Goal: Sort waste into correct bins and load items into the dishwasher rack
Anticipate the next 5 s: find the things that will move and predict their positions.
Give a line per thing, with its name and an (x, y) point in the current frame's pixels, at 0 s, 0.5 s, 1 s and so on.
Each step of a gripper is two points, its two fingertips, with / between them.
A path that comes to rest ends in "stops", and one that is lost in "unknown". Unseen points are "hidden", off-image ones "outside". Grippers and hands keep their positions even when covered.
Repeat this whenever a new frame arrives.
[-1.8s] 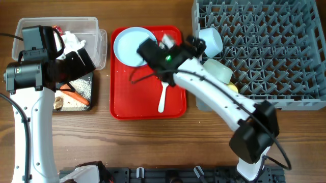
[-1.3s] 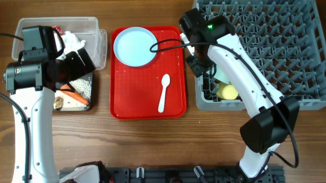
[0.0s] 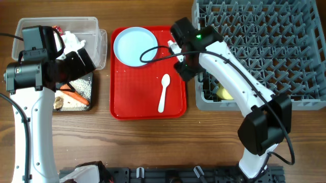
light blue plate: (135, 47) (135, 47) (135, 47) (135, 47) (135, 57) (167, 50) (244, 17) (254, 21) (241, 32) stops
white plastic spoon: (164, 93) (164, 93) (164, 93) (164, 93) (164, 93) (164, 93) (164, 93) (164, 93) (164, 93) (162, 90) (158, 87)
robot's right gripper: (183, 77)/(193, 70) (219, 61)/(235, 59) (205, 78)/(218, 75) (160, 35)/(175, 30) (148, 54)/(156, 56) (162, 68)/(162, 68) (270, 9)/(271, 9) (259, 19)/(260, 18) (171, 47)/(198, 29) (152, 94)/(164, 94) (160, 89)/(161, 89)

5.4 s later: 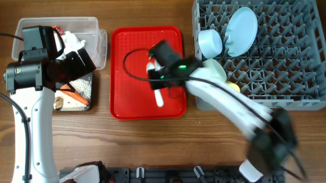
white plastic spoon: (155, 84) (251, 68) (242, 70) stops
robot's left gripper: (66, 75)/(91, 62) (66, 75)/(91, 62) (66, 76)/(91, 62) (66, 75)/(91, 62) (66, 75)/(91, 62) (66, 76)/(91, 62) (66, 76)/(91, 62) (65, 85)/(93, 74) (80, 94)/(105, 92) (81, 97)/(106, 94) (85, 98)/(109, 95)
robot's right gripper: (153, 82)/(154, 81) (267, 69)/(267, 71) (253, 65)/(252, 70) (250, 63)/(275, 75) (242, 85)/(271, 87) (230, 94)/(256, 92) stops

